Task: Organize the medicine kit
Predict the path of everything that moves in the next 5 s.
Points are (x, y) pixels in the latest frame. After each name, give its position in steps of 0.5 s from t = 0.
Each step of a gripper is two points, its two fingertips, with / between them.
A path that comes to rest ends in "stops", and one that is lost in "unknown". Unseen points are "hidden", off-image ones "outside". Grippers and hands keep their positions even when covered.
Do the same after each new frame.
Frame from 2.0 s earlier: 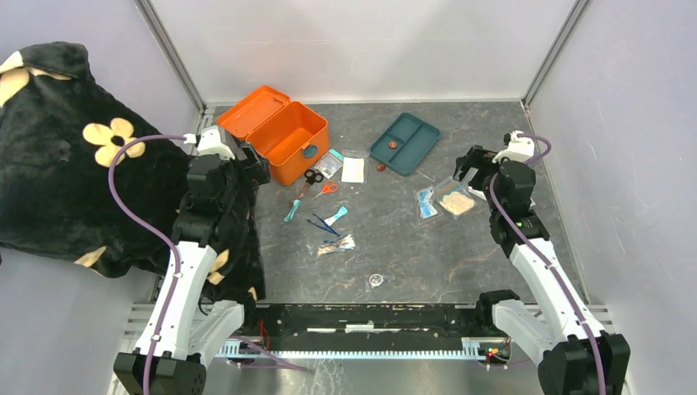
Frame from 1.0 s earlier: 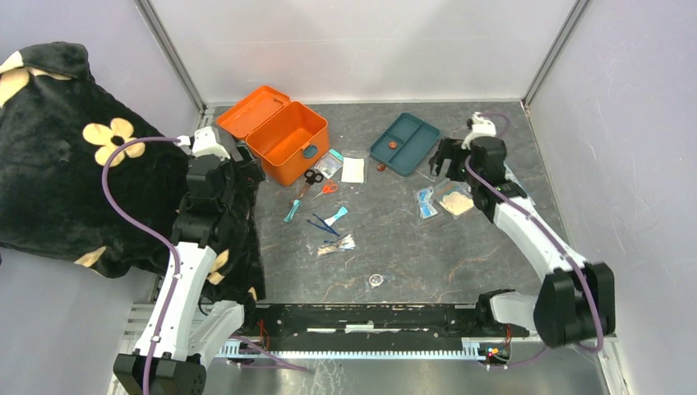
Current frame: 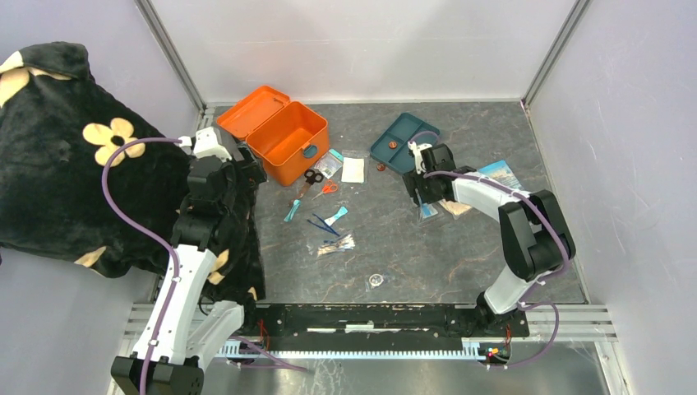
small blue-printed packet: (426, 202) (408, 186) (318, 132) (283, 150) (282, 151) hidden (282, 151) (282, 151) (282, 151) hidden (282, 151)
white gauze pad in clear bag: (353, 168) (353, 168) (353, 168) (353, 168) (353, 168) (353, 168) (353, 168) (353, 168) (356, 169) (349, 144) (313, 133)
robot's left gripper: (228, 169)/(258, 159) (228, 169)/(259, 159) (226, 169)/(257, 158) (227, 169)/(258, 158) (266, 165)/(295, 161) (329, 167)/(353, 167) (343, 163)/(362, 165) (341, 167)/(356, 168) (349, 167)/(349, 167) (347, 139)/(347, 139) (281, 119)/(281, 119)
robot's right gripper: (414, 202)/(433, 194) (405, 183)/(416, 179) (313, 122)/(321, 119) (286, 125)/(303, 119) (373, 133)/(396, 128) (417, 213)/(436, 210) (416, 223)/(433, 218) stops

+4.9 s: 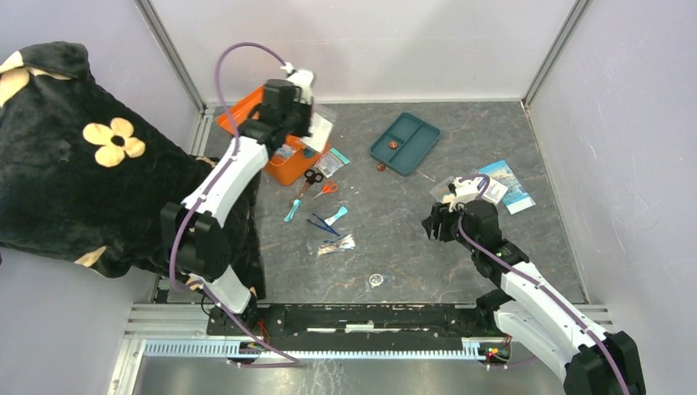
white gauze pad in clear bag: (319, 130) (295, 142) stops
bag of cotton swabs: (333, 245) (333, 245) (333, 245) (333, 245) (334, 245) (337, 245) (346, 241) (355, 219) (356, 215) (357, 204) (358, 194)
robot's left gripper: (309, 122)/(309, 122) (268, 119)/(277, 120) (268, 124)/(288, 125) (279, 184)/(296, 181) (279, 200)/(296, 195) (284, 210)/(299, 204) (297, 215)/(313, 209) (325, 204)/(340, 206) (339, 200)/(351, 210) (346, 211)/(351, 217) (347, 205)/(347, 205)
robot's right gripper: (422, 222)/(438, 218) (419, 224)/(436, 220) (415, 222)/(436, 219) (374, 230)/(392, 221) (349, 235)/(365, 229) (350, 235)/(355, 233) (359, 230)/(359, 230) (371, 202)/(371, 202) (371, 198)/(371, 198) (376, 191)/(376, 191) (381, 185)/(386, 180)

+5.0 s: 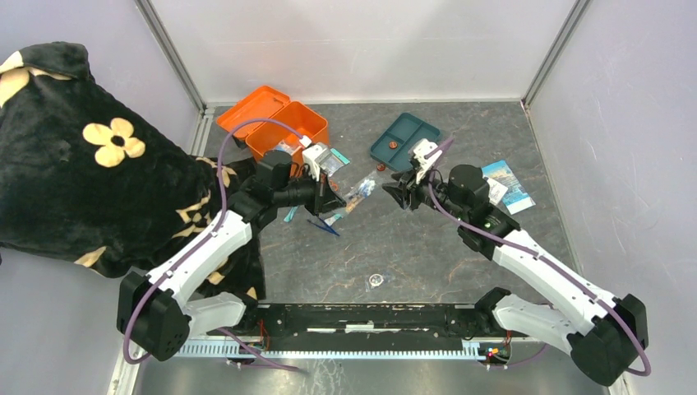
bag of cotton swabs: (358, 193) (314, 134) (296, 138) (291, 146) (291, 146) (291, 146) (291, 146) (291, 146) (291, 146) (291, 146) hidden
clear zip bag with teal strip: (330, 164) (330, 164) (330, 164) (330, 164) (330, 164) (330, 164) (329, 163) (336, 162) (356, 160) (371, 167) (364, 170)
robot's left gripper: (346, 203)/(346, 203) (309, 138)/(309, 138) (277, 136)/(283, 138) (273, 144)/(293, 144) (273, 168)/(293, 168) (272, 166)/(293, 166) (273, 166)/(294, 166) (274, 166)/(295, 167) (275, 167)/(297, 167) (303, 162)/(325, 167) (337, 165)/(349, 176)
robot's right gripper: (383, 185)/(390, 176) (405, 186)/(424, 175) (404, 201)/(423, 190) (384, 199)/(403, 197) (341, 168)/(358, 173) (331, 167)/(345, 172) (328, 167)/(339, 171) (334, 167)/(334, 167) (359, 170)/(359, 170) (381, 171)/(381, 171) (371, 177)/(371, 177)

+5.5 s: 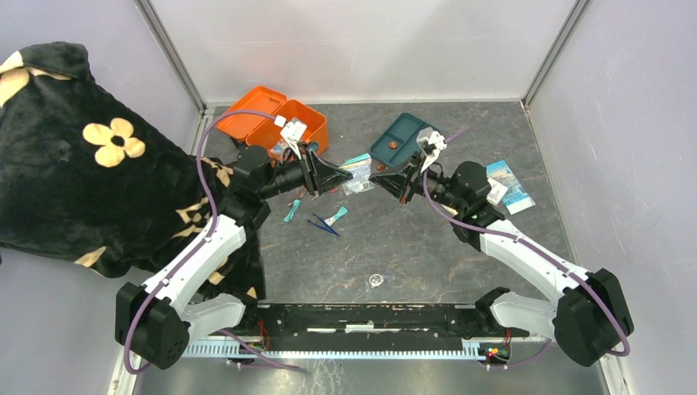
clear zip bag with teal strip: (356, 173) (347, 161) (294, 140) (284, 146) (284, 147) (284, 147) (284, 147) (284, 147) (284, 147) hidden hidden
white packet with dark blue label: (487, 188) (487, 188) (487, 188) (487, 188) (487, 188) hidden (487, 188) (485, 187) (487, 174) (413, 162) (357, 161)
robot's left gripper: (348, 171)/(352, 175) (344, 158)/(344, 158) (286, 124)/(286, 124) (274, 128)/(288, 122) (259, 148)/(280, 141) (263, 156)/(284, 149) (265, 156)/(286, 149) (265, 156)/(286, 149) (267, 155)/(288, 149) (298, 146)/(314, 147) (316, 150)/(330, 156)
robot's right gripper: (370, 177)/(370, 177) (376, 178)/(384, 169) (397, 182)/(413, 174) (409, 197)/(426, 191) (430, 197)/(451, 197) (463, 190)/(486, 199) (484, 193)/(504, 208) (485, 191)/(497, 203) (492, 189)/(492, 189) (425, 161)/(425, 161) (364, 165)/(364, 165)

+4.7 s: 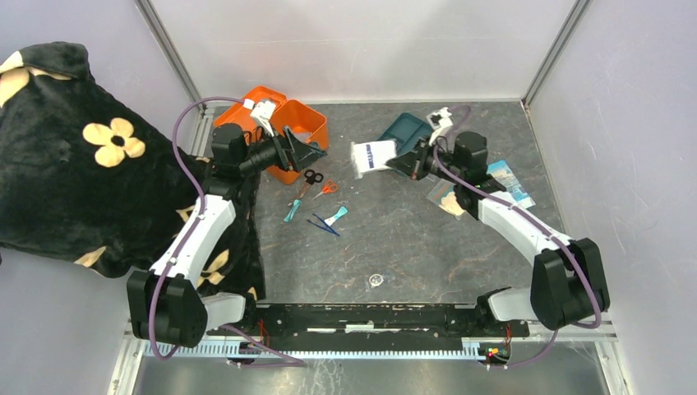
white packet with dark blue label: (374, 157) (342, 164) (342, 165) (324, 154) (306, 120) (292, 132) (291, 146) (291, 146) (291, 146) hidden hidden
clear bag of cream gloves: (452, 199) (452, 199) (452, 199) (452, 199) (452, 199) hidden hidden (452, 199) (450, 198) (437, 191) (394, 171)
robot's left gripper: (310, 148)/(325, 152) (319, 152)/(329, 156) (325, 154)/(325, 154) (314, 145)/(314, 145) (288, 96)/(288, 96) (284, 117)/(287, 117) (253, 122)/(275, 119) (273, 147)/(295, 145) (276, 147)/(298, 145) (286, 144)/(306, 143) (326, 151)/(342, 152)
robot's right gripper: (389, 162)/(389, 162) (358, 167)/(358, 167) (358, 167)/(361, 166) (398, 163)/(421, 158) (410, 192)/(433, 187) (411, 196)/(433, 191) (430, 193)/(456, 194) (456, 197)/(480, 203) (450, 202)/(467, 208) (455, 201)/(455, 201) (398, 175)/(398, 175)

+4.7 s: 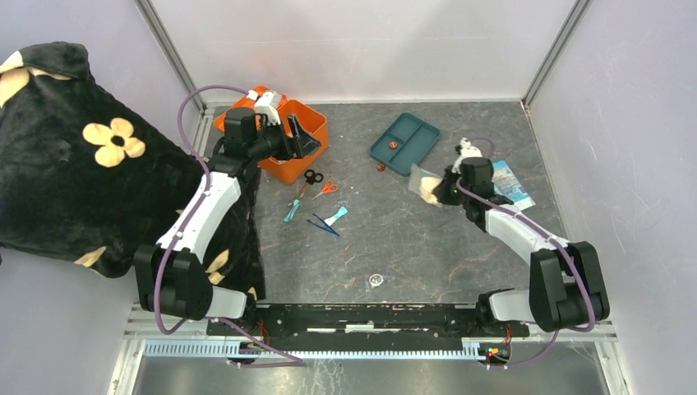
clear bag of cream gloves: (428, 187) (379, 166) (362, 167) (358, 167) (314, 137) (285, 117) (286, 128) (292, 141) stops
robot's left gripper: (302, 144)/(320, 143) (336, 155)/(351, 158) (340, 156)/(351, 158) (349, 162)/(349, 162) (310, 131)/(310, 131) (280, 86)/(280, 86) (268, 113)/(280, 105) (280, 130)/(296, 124) (286, 140)/(302, 135) stops
robot's right gripper: (434, 191)/(434, 191) (385, 166)/(385, 166) (371, 167)/(371, 167) (373, 168)/(378, 166) (407, 169)/(432, 166) (418, 178)/(443, 176) (424, 180)/(450, 180) (468, 182)/(495, 192) (494, 179)/(519, 191) (506, 176)/(533, 184) (502, 181)/(527, 188)

